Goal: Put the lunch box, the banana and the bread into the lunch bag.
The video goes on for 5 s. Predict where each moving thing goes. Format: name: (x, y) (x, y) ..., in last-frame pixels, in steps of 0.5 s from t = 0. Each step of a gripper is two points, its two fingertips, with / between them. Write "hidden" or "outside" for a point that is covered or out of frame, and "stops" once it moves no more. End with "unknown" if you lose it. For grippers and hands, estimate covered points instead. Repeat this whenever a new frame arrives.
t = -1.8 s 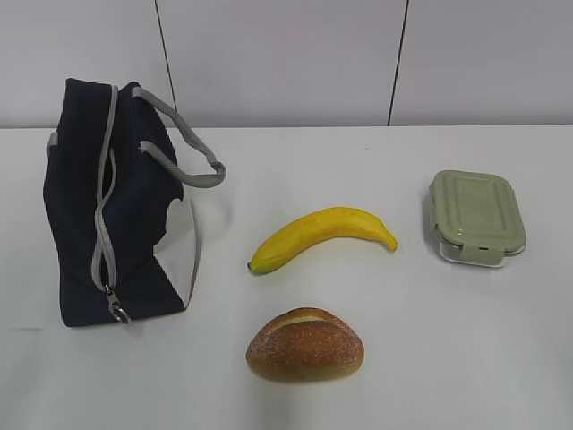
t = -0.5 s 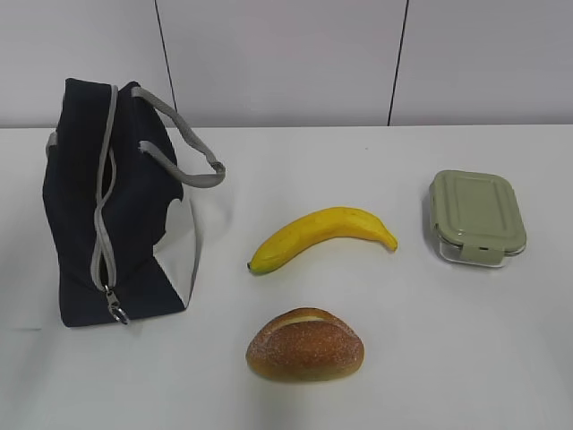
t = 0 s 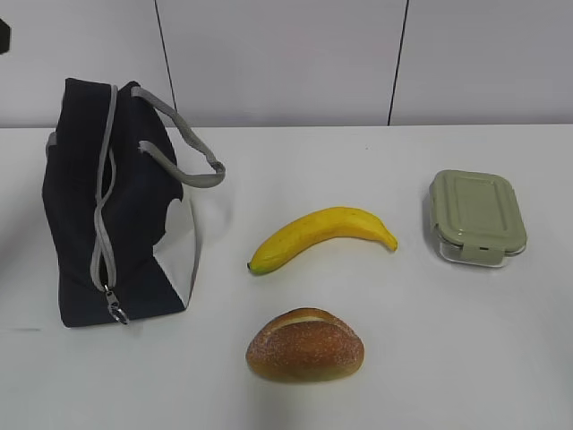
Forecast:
navy lunch bag: (120, 206) (120, 206) (119, 206) (119, 205) (126, 205) (138, 204) (147, 202) (153, 202) stops
robot's left gripper: outside/(5, 48) (37, 130)/(77, 113) (60, 140)/(82, 130) (75, 133)/(77, 132) (92, 129)/(92, 129) (106, 126)/(106, 126) (132, 117)/(132, 117) (137, 116)/(137, 116) stops
robot's right gripper: outside outside outside outside outside outside outside outside (529, 211)/(554, 227) (543, 205)/(563, 218) (526, 199)/(548, 214)

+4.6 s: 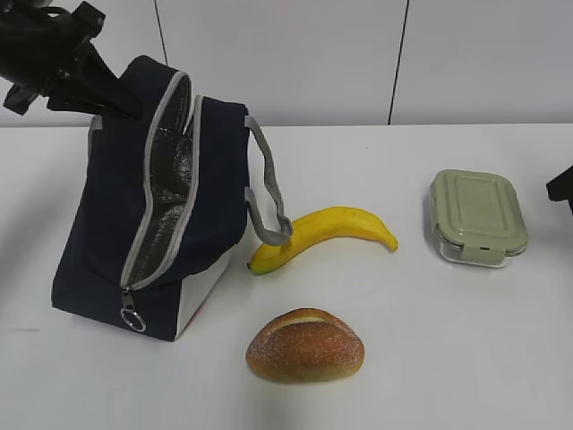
navy lunch bag: (153, 202) (153, 202) (153, 202) (153, 202) (151, 202) (150, 202) (150, 202) (150, 202) (152, 201) (158, 197) (164, 191)
green-lidded lunch box: (477, 218) (478, 218) (478, 218) (476, 218) (468, 219) (469, 217) (476, 210) (447, 163) (336, 78) (280, 84) (250, 121)
robot's left gripper: (137, 115)/(137, 115) (137, 114)/(137, 114) (137, 114)/(137, 114) (136, 115)/(136, 115) (135, 117)/(135, 117) (135, 117)/(135, 117) (135, 117)/(135, 117) (135, 116)/(135, 116) (136, 115)/(136, 115) (143, 106)/(143, 106) (153, 102)/(153, 102)
robot's right gripper: (543, 200)/(562, 213) (516, 204)/(540, 222) (497, 210)/(519, 230) (475, 216)/(495, 234) (476, 216)/(490, 231) (476, 215)/(489, 231) (483, 206)/(498, 221) (462, 157)/(479, 174) (344, 64)/(361, 91) (252, 66)/(276, 95) (229, 131)/(257, 149)

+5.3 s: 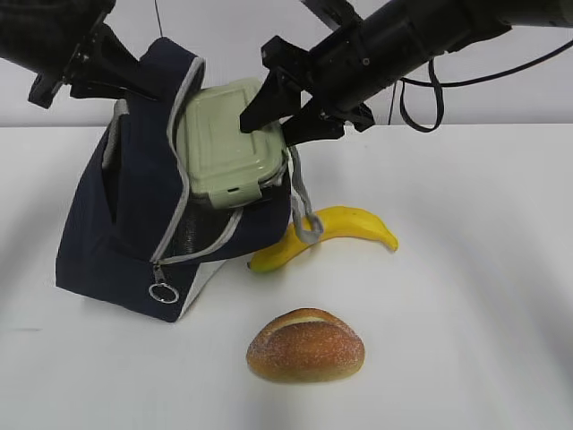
navy lunch bag: (167, 188) (167, 184) (164, 183) (179, 184) (173, 184) (167, 183) (160, 182) (155, 181) (151, 181) stops
green-lidded lunch box: (231, 144) (196, 150) hidden (197, 226) (190, 224) (182, 222) (174, 220) (169, 221) (165, 223) stops
yellow banana: (321, 232) (321, 232) (321, 232) (321, 232) (322, 232) (323, 231) (324, 231) (323, 230) (323, 229) (330, 227) (365, 202)
robot's left gripper: (162, 97)/(162, 97) (174, 85)/(174, 85) (178, 93)/(178, 93) (179, 95)/(179, 95) (134, 94)/(134, 94) (108, 111)/(108, 111) (90, 92)/(90, 92) (88, 83)/(88, 83) stops
robot's right gripper: (233, 135)/(261, 148) (174, 159)/(206, 168) (150, 184)/(184, 192) (144, 175)/(188, 184) (219, 112)/(256, 120) (333, 118)/(367, 99) (359, 187)/(379, 159) (348, 235)/(358, 205) (345, 238)/(352, 214) (354, 233)/(358, 215) (397, 209)/(402, 192)

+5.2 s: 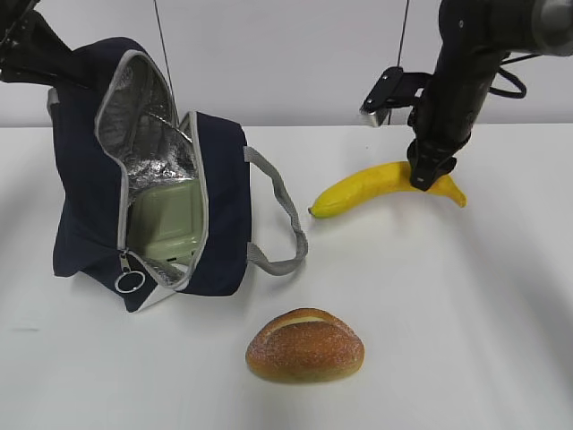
green-lidded lunch box: (163, 224) (163, 224) (163, 224) (165, 224) (166, 224) (169, 223) (176, 220) (174, 220) stops
yellow banana: (386, 185) (374, 132) (337, 101) (269, 118) (209, 112) (205, 127) (218, 142) (178, 131) (168, 187) (163, 193) (163, 190)
robot's left gripper: (87, 84)/(87, 84) (87, 83)/(87, 83) (88, 83)/(88, 83) (90, 82)/(90, 82) (94, 80)/(94, 80) (94, 79)/(94, 79) (95, 77)/(95, 77) (103, 75)/(103, 75) stops
robot's right gripper: (413, 188)/(418, 171) (449, 105)/(456, 83) (369, 103)/(374, 79) (314, 138)/(324, 116) (254, 145)/(279, 137) (214, 181)/(242, 182) (242, 183)/(271, 184) (175, 169)/(204, 180) (125, 163)/(179, 176) (182, 181)/(227, 174) (244, 176)/(282, 160)

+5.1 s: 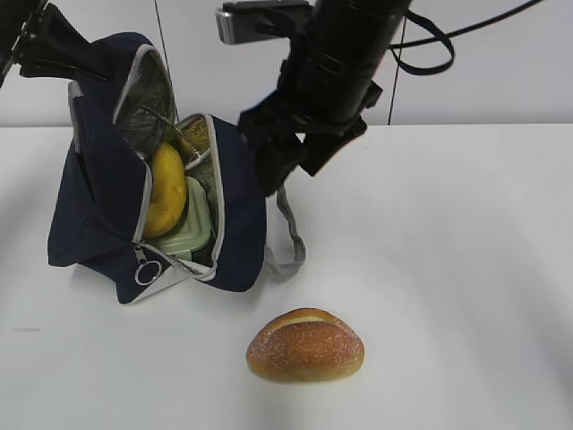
brown bread roll: (305, 346) (305, 346) (305, 346) (305, 351) (306, 356) (300, 315) (284, 228) (259, 155) (199, 142) (171, 146) (183, 188)
robot's right gripper: (261, 199)/(298, 180) (325, 319)/(348, 279) (319, 362)/(333, 306) (312, 367)/(316, 309) (313, 386)/(315, 348) (326, 350)/(328, 323) (302, 220)/(312, 197) (237, 163)/(256, 147) (156, 138)/(183, 133) (141, 159)/(183, 157) (129, 132)/(181, 128)

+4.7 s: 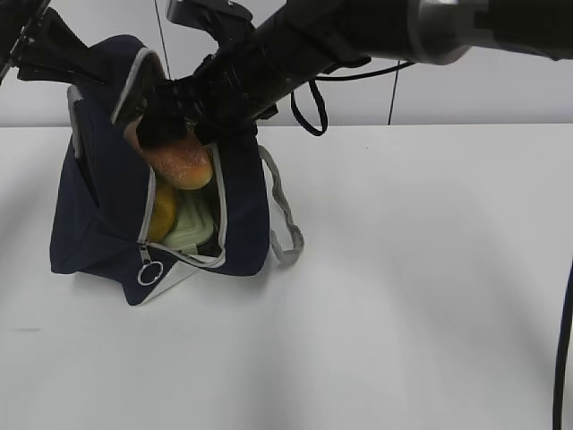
green-lidded lunch box: (174, 218) (174, 218) (174, 218) (174, 218) (174, 218) (174, 218) (174, 218) (174, 218) (173, 217) (172, 216) (176, 206)
brown bread roll: (169, 152) (193, 216) (198, 229) (198, 229) (198, 229) (199, 228) (199, 228) (199, 229) (198, 229) (194, 229) (196, 221)
robot's right gripper: (130, 147)/(182, 144) (162, 132)/(207, 127) (263, 124)/(291, 126) (254, 163)/(278, 167) (249, 190)/(270, 194) (235, 198)/(255, 204) (243, 201)/(260, 204) (257, 193)/(278, 195) (242, 188)/(262, 193) (244, 193)/(250, 194) (241, 173)/(241, 173)

